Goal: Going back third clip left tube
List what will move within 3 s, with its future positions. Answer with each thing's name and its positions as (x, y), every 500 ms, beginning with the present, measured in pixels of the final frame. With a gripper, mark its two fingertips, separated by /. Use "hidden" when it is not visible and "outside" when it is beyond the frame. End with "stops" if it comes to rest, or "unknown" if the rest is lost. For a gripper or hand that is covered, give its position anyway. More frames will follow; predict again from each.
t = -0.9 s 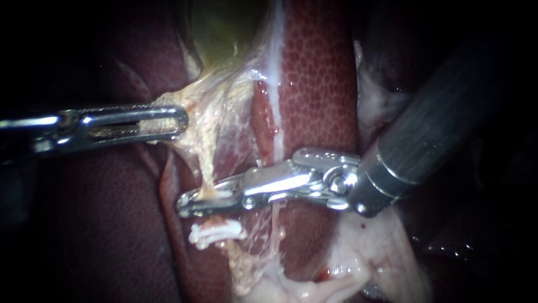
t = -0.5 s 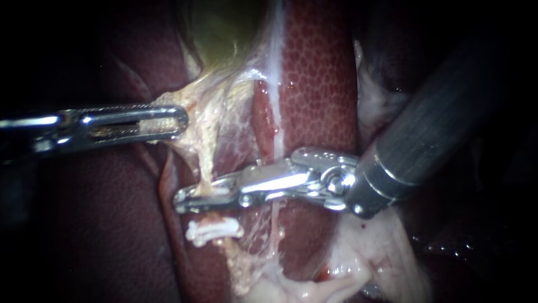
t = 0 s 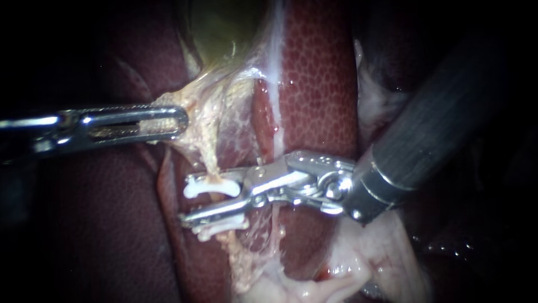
white surgical clip: (211, 188) (211, 190) (210, 192) (214, 193) (223, 192) (232, 191) (239, 189)
pair of white surgical clips: (219, 226) (220, 228) (220, 229) (223, 229) (230, 229) (236, 228) (240, 227)
gallbladder neck with cystic duct: (206, 141) (206, 142) (205, 143) (208, 144) (216, 145) (225, 147) (233, 150)
left gripper: (187, 123)/(183, 116) (186, 123)/(182, 116) (186, 123)/(181, 116) (188, 123)/(184, 116) (197, 124)/(192, 117) (208, 125)/(204, 118) (228, 126)/(223, 120)
right gripper: (187, 179)/(182, 221) (210, 172)/(208, 216) (233, 164)/(235, 211) (260, 156)/(265, 206) (292, 146)/(300, 200) (317, 139)/(328, 196) (315, 141)/(326, 199)

